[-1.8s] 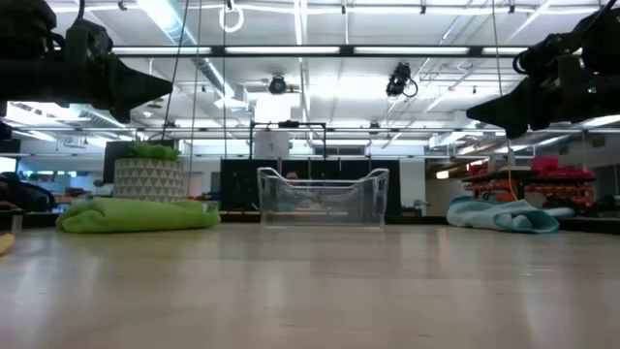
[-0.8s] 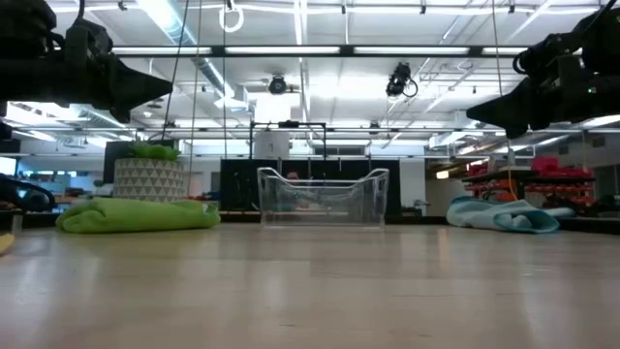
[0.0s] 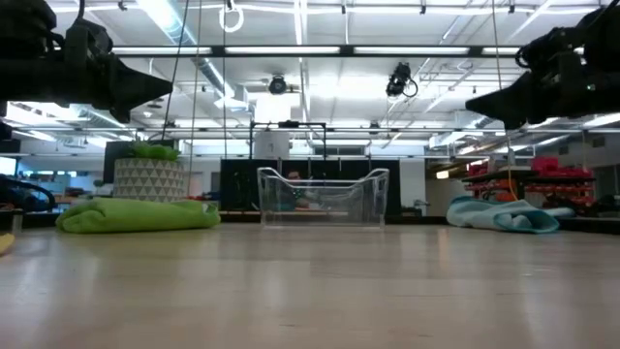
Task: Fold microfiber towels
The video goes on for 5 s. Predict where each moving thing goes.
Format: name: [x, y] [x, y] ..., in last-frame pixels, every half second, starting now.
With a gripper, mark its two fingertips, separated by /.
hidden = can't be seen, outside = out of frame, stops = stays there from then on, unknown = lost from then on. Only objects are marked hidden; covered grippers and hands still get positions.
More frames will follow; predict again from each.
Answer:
green microfiber towel: [138, 215] [138, 215] [138, 215] [138, 215] [138, 215] [138, 215] [138, 215] [138, 215] [138, 215] [138, 215] [173, 217]
robot's left gripper: [171, 89]/[171, 88] [171, 89]/[171, 88] [171, 76]/[170, 75] [170, 73]/[170, 72] [171, 76]/[170, 75] [170, 79]/[170, 79] [173, 137]/[173, 137] [178, 129]/[178, 129] [177, 123]/[177, 123] stops
robot's right gripper: [465, 103]/[464, 104] [472, 46]/[471, 47] [459, 40]/[458, 42] [393, 54]/[393, 54] [327, 59]/[327, 61] [270, 87]/[271, 91] [247, 82]/[250, 88] [211, 144]/[221, 151] [187, 177]/[206, 183] [188, 208]/[202, 211] [199, 187]/[200, 187]

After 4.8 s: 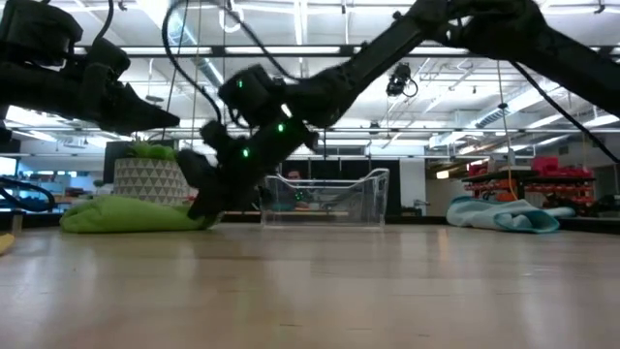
green microfiber towel: [139, 215] [213, 219] [303, 222] [341, 223] [341, 221] [344, 193] [357, 117] [317, 174] [329, 170] [331, 170] [328, 156]
robot's left gripper: [178, 122]/[178, 122] [177, 120]/[177, 119] [172, 114]/[172, 113] [172, 121]/[172, 121] [178, 121]/[178, 121] [182, 116]/[182, 116] [186, 125]/[186, 124] [211, 107]/[204, 103] [258, 140]/[247, 144] [250, 182]/[235, 186] [242, 147]/[241, 147]
robot's right gripper: [188, 208]/[191, 209] [239, 180]/[240, 180] [406, 206]/[406, 207] [435, 152]/[438, 159] [427, 214]/[432, 215] [393, 102]/[393, 102] outside [344, 23]/[344, 23] outside outside outside

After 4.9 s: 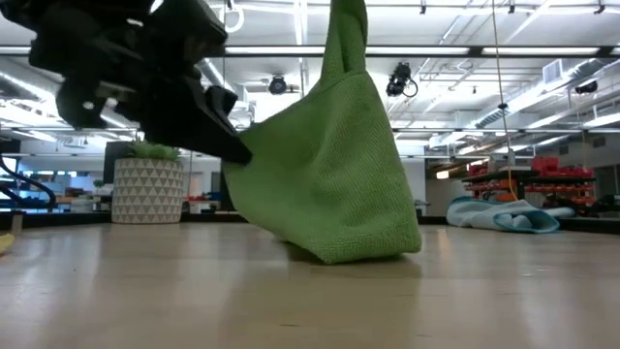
green microfiber towel: [330, 169] [310, 78] [307, 160] [294, 172] [289, 179] [277, 191] [258, 207] [238, 224] [234, 228] stops
robot's left gripper: [248, 155]/[247, 155] [216, 53]/[215, 53] [216, 31]/[216, 31] [208, 22]/[208, 21] [204, 27]/[203, 27] [169, 55]/[167, 54] [153, 90]/[107, 69] [169, 94]/[140, 77] [198, 114]/[175, 101] [216, 129]/[194, 120] [230, 128]/[214, 116]
robot's right gripper: outside outside [403, 86]/[403, 86] [418, 129]/[424, 128] [432, 92]/[421, 105] [432, 149]/[411, 152] [427, 169]/[421, 165] [426, 218]/[409, 198] [420, 224]/[410, 216] [422, 224]/[418, 221] [426, 229]/[405, 212]

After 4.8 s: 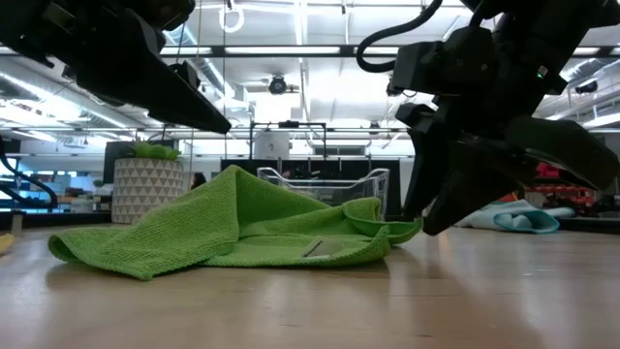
green microfiber towel: [234, 228] [234, 228] [234, 228] [234, 227] [250, 212] [259, 202] [270, 191] [283, 180] [286, 176] [288, 172] [286, 163]
robot's left gripper: [229, 127]/[211, 116] [230, 126]/[215, 115] [232, 126]/[217, 115] [237, 123]/[225, 112] [258, 91]/[249, 77] [276, 98]/[280, 86] [292, 52]/[292, 52] outside outside outside outside
robot's right gripper: [431, 231]/[409, 214] [416, 224]/[409, 219] [436, 234]/[406, 214] [399, 217]/[395, 214] [307, 91]/[306, 91] [287, 60]/[287, 60] [330, 31]/[327, 33] [431, 143]/[421, 143] [423, 205]/[406, 202] [387, 226]/[385, 224] [411, 116]/[411, 117]

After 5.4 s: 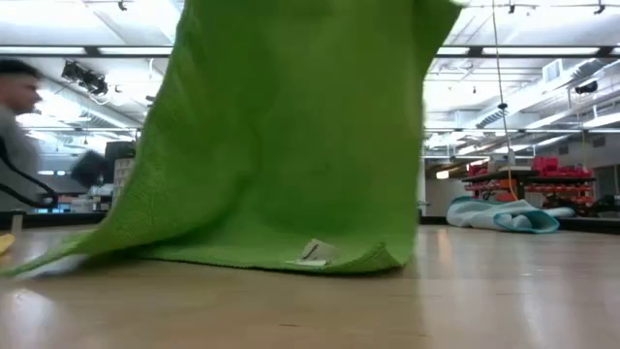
green microfiber towel: [276, 136] [213, 136] [237, 163] [257, 208] [280, 225] [281, 226] [281, 226] [281, 226] [283, 227] [283, 232] [272, 236]
robot's left gripper: outside outside [179, 51]/[179, 51] [163, 101]/[168, 107] [160, 97]/[164, 108] [156, 140]/[155, 140] [258, 180]/[247, 187] [318, 215]/[315, 229] [300, 259]/[299, 260] [61, 196]/[56, 196] [23, 180]/[21, 181]
robot's right gripper: outside [409, 8]/[410, 8] [374, 113]/[374, 113] [367, 133]/[370, 133] [387, 114]/[394, 114] [363, 192]/[356, 188] [406, 92]/[401, 100] [421, 84]/[414, 92] [431, 107]/[427, 110] [461, 163]/[459, 162] [390, 186]/[392, 187]

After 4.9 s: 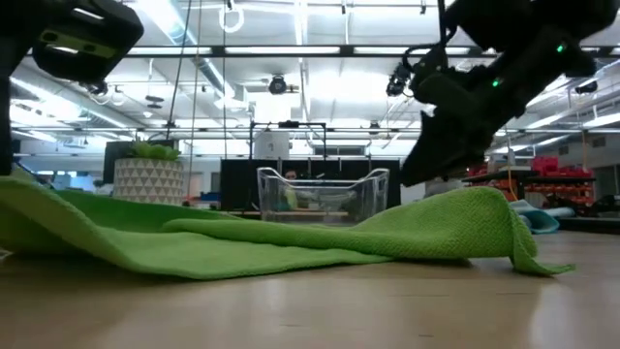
robot's left gripper: [5, 179]/[0, 180] [6, 179]/[1, 179] outside [81, 118]/[42, 119] [120, 175]/[90, 192] [132, 200]/[108, 217] [144, 213]/[125, 227] [149, 180]/[147, 181] [143, 185]/[129, 198] [148, 222]/[136, 235] [159, 195]/[158, 196]
robot's right gripper: [396, 180]/[401, 184] [369, 236]/[369, 236] [411, 203]/[412, 202] [409, 157]/[409, 157] [409, 167]/[409, 167] [406, 168]/[407, 168] [406, 168]/[406, 168] [406, 168]/[407, 168] [414, 180]/[414, 180] [411, 179]/[412, 179] [429, 214]/[429, 214]

